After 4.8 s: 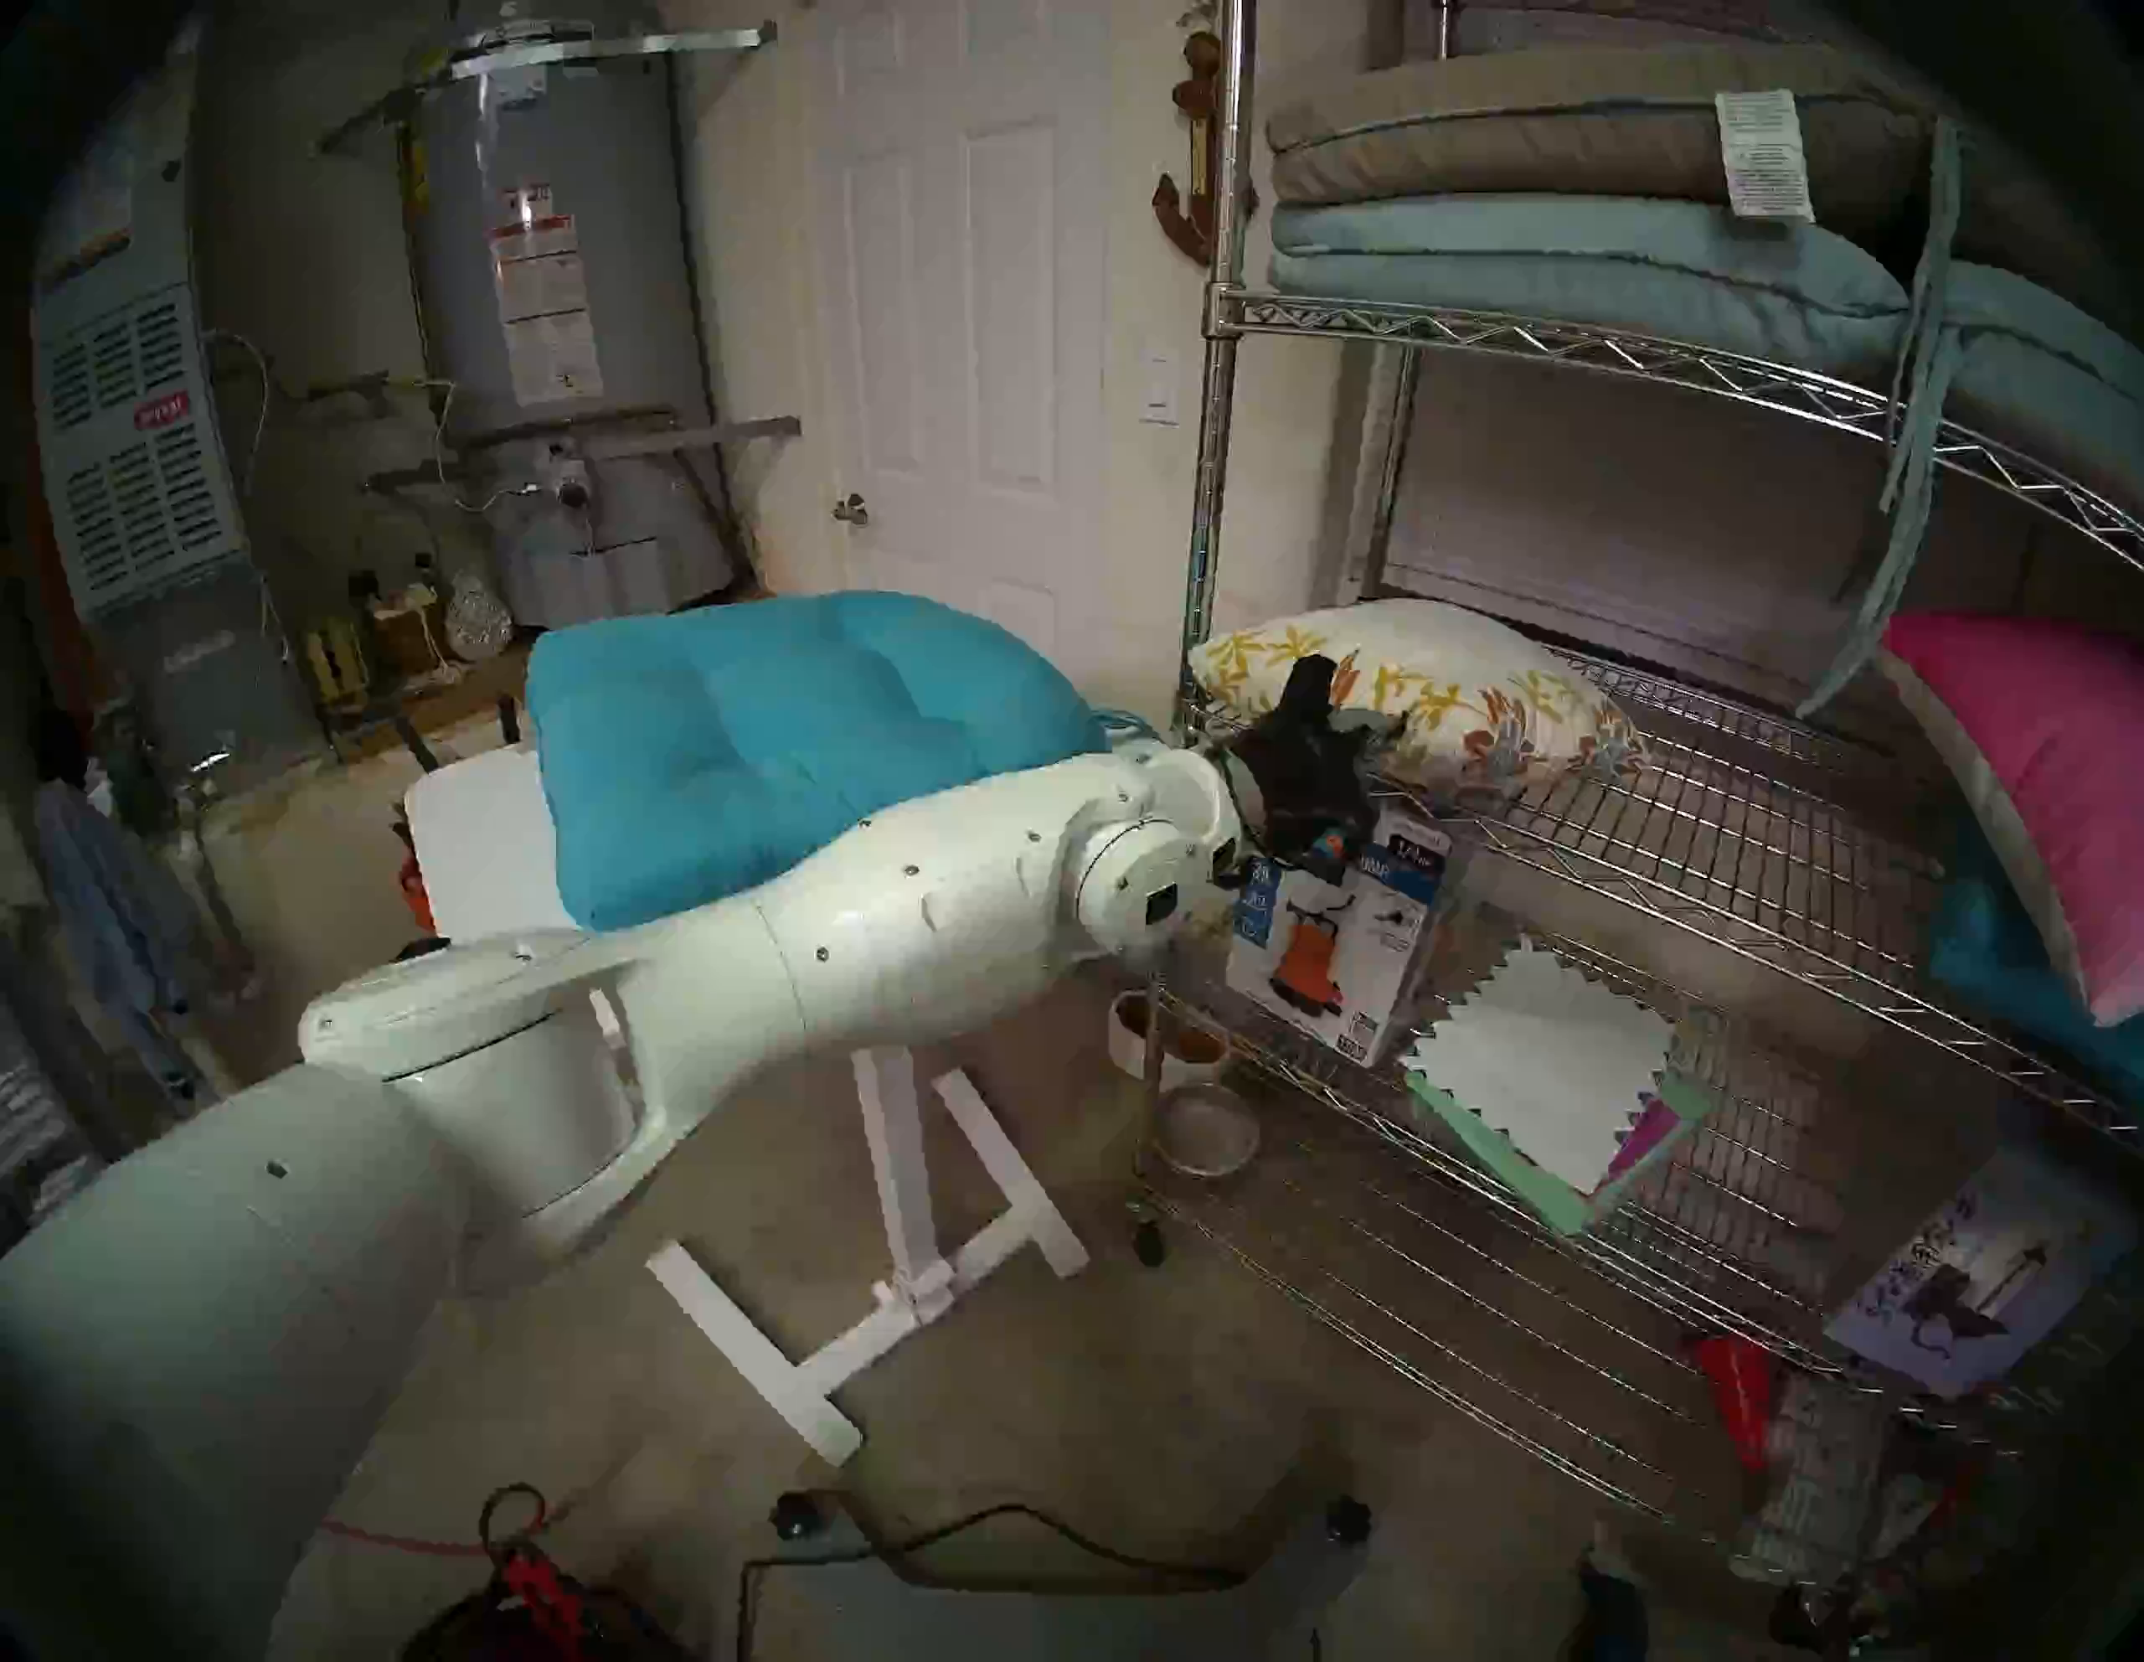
black robot gripper: (1404, 717)/(1407, 727) (1427, 710)/(1430, 720) (1441, 717)/(1444, 727) (1420, 700)/(1424, 710) (1457, 690)/(1461, 700) (1468, 662)/(1462, 707) (1480, 634)/(1463, 714) (1483, 625)/(1466, 719) (1480, 627)/(1470, 721) stops

